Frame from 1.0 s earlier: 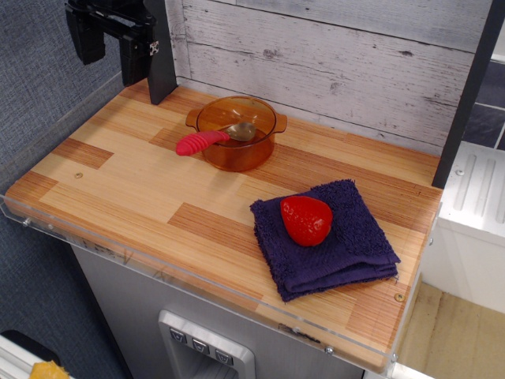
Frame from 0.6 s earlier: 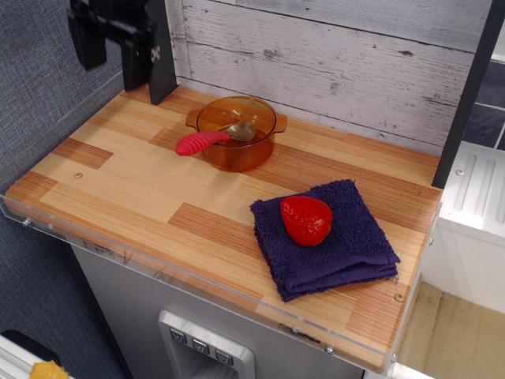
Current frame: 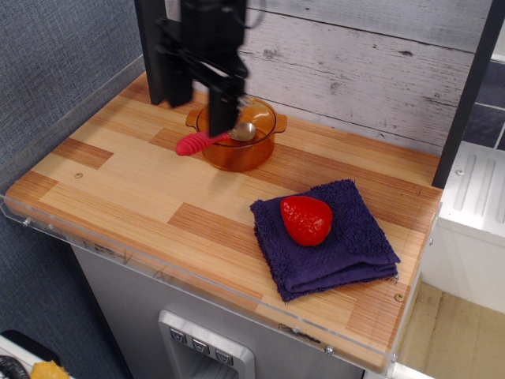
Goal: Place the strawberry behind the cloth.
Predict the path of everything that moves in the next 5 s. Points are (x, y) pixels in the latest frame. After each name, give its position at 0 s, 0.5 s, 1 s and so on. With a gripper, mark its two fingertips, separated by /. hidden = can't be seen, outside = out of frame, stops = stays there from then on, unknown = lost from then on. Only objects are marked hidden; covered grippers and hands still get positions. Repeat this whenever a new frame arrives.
red toy strawberry: (307, 220) (307, 220) (307, 220) (307, 221) (306, 221) (304, 188) (331, 134) (353, 147) (352, 151) (344, 155) (330, 159)
black robot gripper: (179, 104)/(222, 133) (240, 142)/(282, 177) (278, 180)/(315, 220) (281, 198)/(316, 236) (284, 216)/(317, 253) (281, 184)/(316, 219) (308, 133)/(342, 163) (332, 146)/(364, 173) (336, 152)/(369, 181) (332, 150)/(366, 180) (329, 134)/(365, 163)

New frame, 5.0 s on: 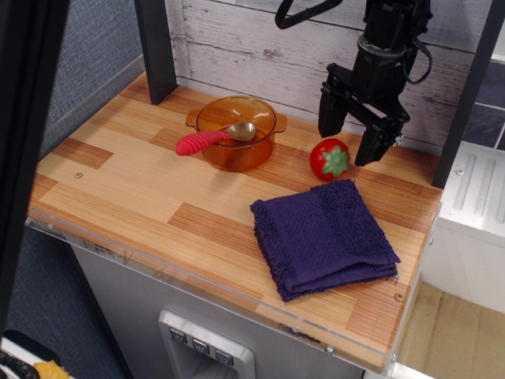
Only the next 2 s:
black robot gripper: (329, 134)/(365, 163) (312, 111)/(351, 141) (280, 96)/(322, 128) (217, 114)/(266, 149) (199, 118)/(251, 157)

